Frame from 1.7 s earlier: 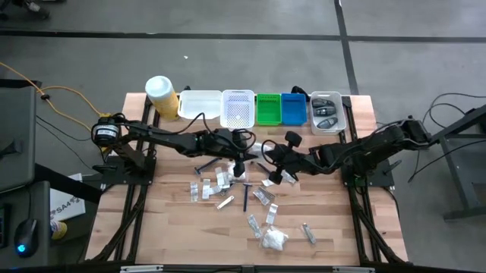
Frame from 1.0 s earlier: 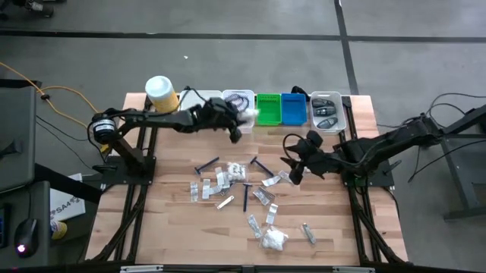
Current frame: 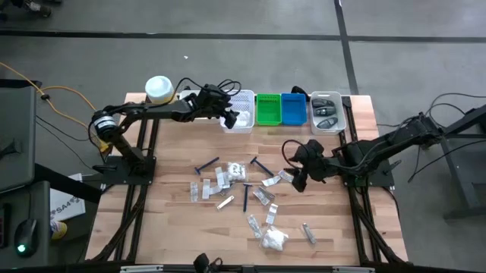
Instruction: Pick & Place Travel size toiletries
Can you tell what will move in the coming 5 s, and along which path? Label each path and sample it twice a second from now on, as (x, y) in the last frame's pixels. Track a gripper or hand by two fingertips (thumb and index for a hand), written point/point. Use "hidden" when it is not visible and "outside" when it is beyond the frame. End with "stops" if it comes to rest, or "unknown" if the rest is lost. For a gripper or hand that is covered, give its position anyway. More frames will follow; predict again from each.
bag of white cotton balls: (274, 239) (274, 239) (274, 239) (274, 239) (273, 237) (271, 222) (265, 204) (248, 182) (243, 176) (242, 175) (241, 162)
robot's left gripper: (232, 106)/(239, 113) (227, 123)/(230, 131) (223, 143)/(224, 150) (222, 147)/(223, 155) (221, 148)/(222, 155) (221, 147)/(222, 155) (236, 166)/(232, 175) (245, 170)/(238, 182) (247, 167)/(240, 177) (244, 171)/(243, 173) (243, 154)/(242, 155)
robot's right gripper: (284, 170)/(288, 161) (286, 216)/(286, 206) (282, 238)/(280, 228) (283, 241)/(282, 230) (280, 235)/(280, 234) (281, 228)/(281, 228) (273, 201)/(273, 201) (261, 179)/(261, 179) (248, 173)/(248, 173) (249, 174)/(249, 174) (264, 180)/(267, 172)

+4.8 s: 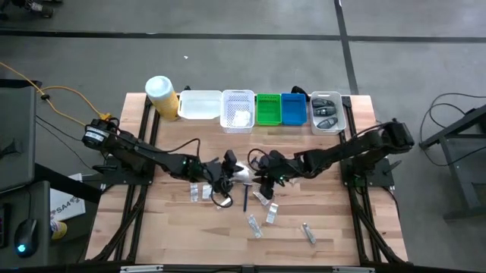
bag of white cotton balls: (241, 174) (240, 145) (238, 116) stops
clear bag of white cotton: hidden hidden (237, 171) (237, 171) (237, 171) (237, 171) (237, 171) (237, 171) (237, 172) (238, 158) (239, 135)
robot's left gripper: (243, 168)/(242, 170) (240, 119)/(240, 121) (237, 112)/(237, 115) (236, 105)/(238, 116) (231, 118)/(232, 129) (232, 153)/(230, 164) (234, 163)/(233, 173) (235, 165)/(234, 174) (235, 168)/(234, 172) (235, 162)/(235, 162) (236, 116)/(236, 117)
robot's right gripper: (253, 180)/(255, 175) (276, 174)/(280, 166) (280, 177)/(284, 169) (280, 178)/(285, 170) (282, 183)/(286, 175) (283, 187)/(287, 179) stops

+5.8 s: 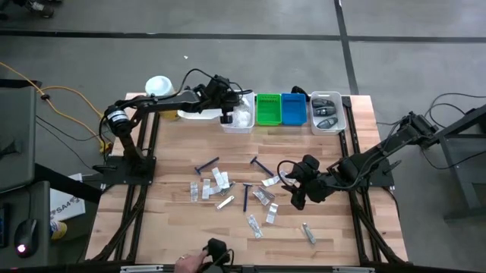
blue disposable razor: (262, 166) (262, 166) (262, 166) (262, 166) (262, 166) (262, 166) (262, 166) (261, 168) (267, 155) (279, 132) (293, 109)
human hand: (202, 267)/(207, 252) (200, 266)/(203, 250) (198, 268)/(201, 252) (193, 271)/(194, 258) outside outside outside outside outside outside outside
robot's left gripper: (237, 99)/(237, 103) (235, 96)/(236, 103) (233, 95)/(235, 104) (230, 94)/(232, 103) (222, 108)/(223, 117) (216, 134)/(217, 143) (201, 143)/(203, 152) stops
robot's right gripper: (282, 186)/(286, 177) (282, 186)/(286, 178) (282, 186)/(286, 178) (282, 186)/(286, 177) (282, 185)/(285, 176) (277, 174)/(281, 165) (263, 170)/(267, 162) (262, 170)/(264, 166) (264, 165)/(265, 164) (286, 118)/(287, 118) (294, 111)/(297, 110)

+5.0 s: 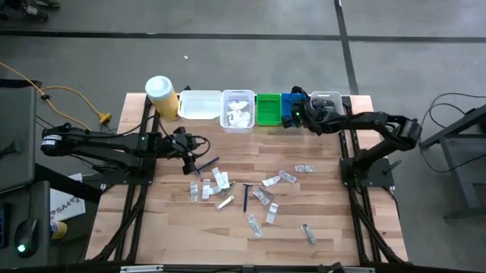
blue disposable razor: (207, 165) (207, 165) (207, 165) (207, 165) (206, 166) (206, 167) (204, 168) (210, 162) (216, 157) (223, 156) (230, 157)
robot's left gripper: (200, 145)/(202, 154) (202, 144)/(204, 153) (212, 148)/(214, 157) (206, 152)/(209, 161) (204, 158)/(208, 166) (205, 160)/(207, 169) (198, 164)/(200, 172) (196, 167)/(196, 169) (209, 159)/(209, 161) (223, 154)/(223, 156) (225, 157)/(225, 158)
robot's right gripper: (294, 111)/(297, 110) (288, 119)/(294, 116) (275, 155)/(278, 150) (278, 167)/(282, 163) (278, 168)/(282, 164) (278, 169)/(282, 164) (279, 169)/(282, 164) (279, 168)/(282, 164) (272, 170)/(275, 165) (253, 165)/(255, 157) (240, 159)/(242, 149)

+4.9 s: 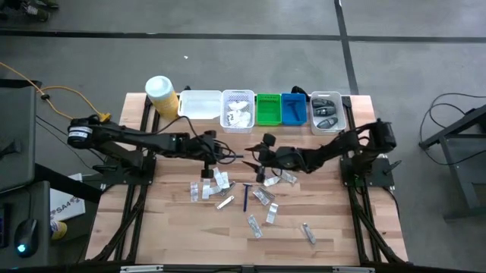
blue disposable razor: (229, 156) (233, 158) (234, 158) (234, 158) (234, 158) (256, 138) (284, 113) (290, 111) stops
robot's left gripper: (224, 156)/(224, 157) (228, 157)/(227, 159) (228, 158)/(228, 159) (228, 158)/(228, 159) (228, 156)/(228, 161) (222, 147)/(222, 156) (220, 146)/(220, 155) (220, 146)/(221, 155) (220, 146)/(221, 155) (228, 158)/(229, 166) (236, 171)/(236, 180)
robot's right gripper: (242, 160)/(244, 150) (239, 159)/(241, 151) (240, 159)/(240, 155) (239, 160)/(239, 157) (239, 160)/(239, 159) (252, 143)/(252, 142) (292, 112)/(293, 111) (295, 106)/(296, 106) (289, 108)/(298, 105) (285, 134)/(293, 128) (284, 159)/(289, 153)

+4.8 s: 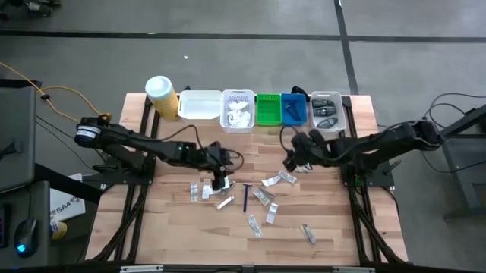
robot's left gripper: (233, 165)/(234, 173) (236, 173)/(238, 181) (240, 181)/(240, 189) (245, 181)/(242, 189) (245, 181)/(242, 189) (247, 181)/(244, 188) (247, 184)/(244, 188) (247, 184)/(245, 188) (245, 185)/(244, 186) (249, 182)/(249, 182) (255, 181)/(255, 181)
robot's right gripper: (285, 149)/(291, 143) (285, 169)/(289, 163) (286, 176)/(290, 170) (286, 178)/(289, 172) (286, 178)/(289, 172) (286, 178)/(289, 172) (286, 178)/(289, 172) (286, 178)/(289, 172) (286, 179)/(289, 172) (282, 182)/(285, 176) (262, 197)/(262, 189)

